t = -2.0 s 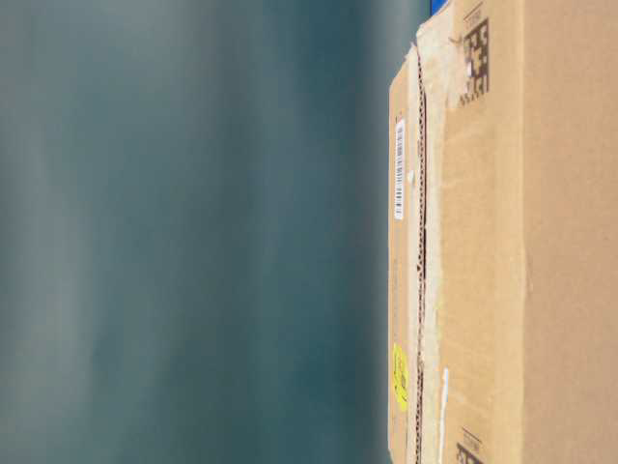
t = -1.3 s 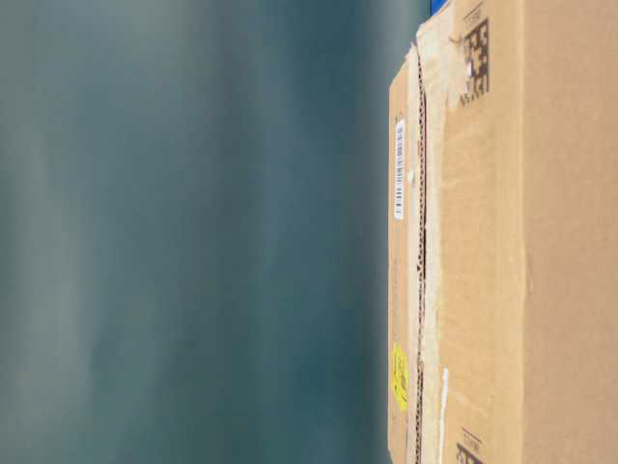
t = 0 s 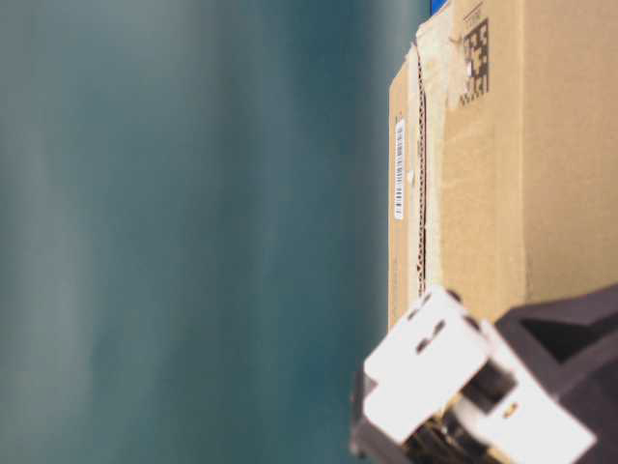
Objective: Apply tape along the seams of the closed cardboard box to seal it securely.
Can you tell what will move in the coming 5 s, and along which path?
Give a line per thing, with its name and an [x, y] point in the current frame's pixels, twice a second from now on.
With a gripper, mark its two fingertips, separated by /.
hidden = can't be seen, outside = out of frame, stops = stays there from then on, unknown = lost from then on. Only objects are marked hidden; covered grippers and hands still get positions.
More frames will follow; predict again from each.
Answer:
strip of brown tape: hidden hidden hidden [492, 133] [460, 183] [428, 232] [410, 264] [413, 270] [415, 277] [417, 281] [419, 282]
left gripper: outside outside outside [345, 183]/[363, 202] [338, 221]/[354, 235] [331, 258]/[345, 268] [335, 286]/[348, 295] [355, 301]/[367, 311] [374, 316]/[387, 327] [386, 325]/[398, 337] [388, 325]/[398, 338]
right gripper: outside outside outside outside outside outside outside outside outside [303, 210]/[291, 211] [358, 246]/[343, 245]

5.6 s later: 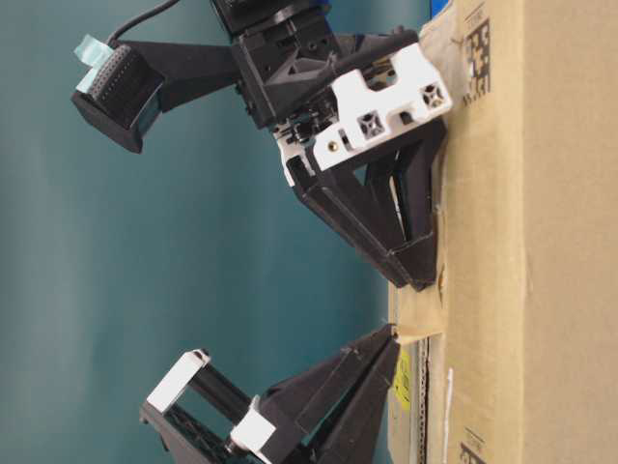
strip of brown tape: [421, 283] [421, 285] [421, 287] [422, 288] [422, 290] [423, 291] [420, 290] [421, 290] [423, 291] [431, 291] [434, 292]
left gripper: [390, 326]/[399, 339] [381, 315]/[413, 348] [374, 309]/[416, 355] [369, 306]/[410, 359] [374, 311]/[414, 365] [376, 345]/[416, 393] [261, 318]/[305, 343] [295, 302]/[311, 312] [397, 280]/[411, 290] [415, 307]/[429, 315] [415, 328]/[431, 337]
right gripper: [423, 287]/[404, 284] [423, 288]/[404, 284] [424, 284]/[405, 281] [426, 278]/[406, 276] [427, 276]/[407, 274] [427, 275]/[407, 272] [393, 260]/[381, 259] [339, 267]/[328, 270] [398, 288]/[385, 288] [421, 285]/[412, 286] [428, 230]/[420, 231]

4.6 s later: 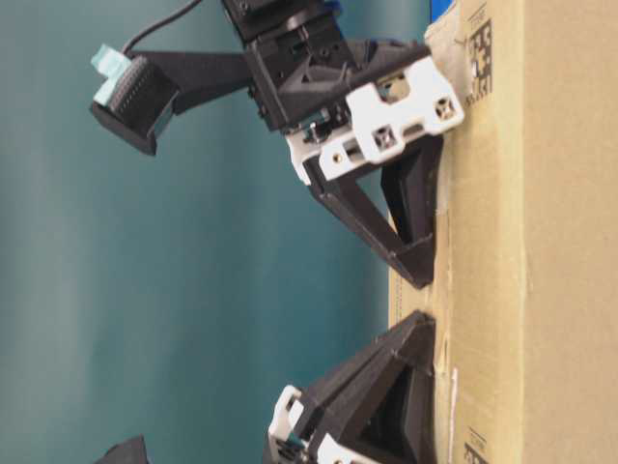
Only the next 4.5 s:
left gripper: [419, 312]/[433, 320] [415, 330]/[430, 338] [397, 305]/[412, 313] [376, 270]/[390, 278] [423, 257]/[437, 268] [435, 292]/[450, 301] [435, 327]/[451, 336] [375, 375]/[392, 384] [285, 422]/[302, 431] outside
right gripper: [426, 284]/[417, 285] [428, 216]/[420, 217] [408, 230]/[398, 230] [383, 267]/[370, 268] [424, 287]/[407, 287] [439, 299]/[427, 300] [447, 262]/[438, 263] [388, 181]/[376, 183] [292, 118]/[276, 121] outside

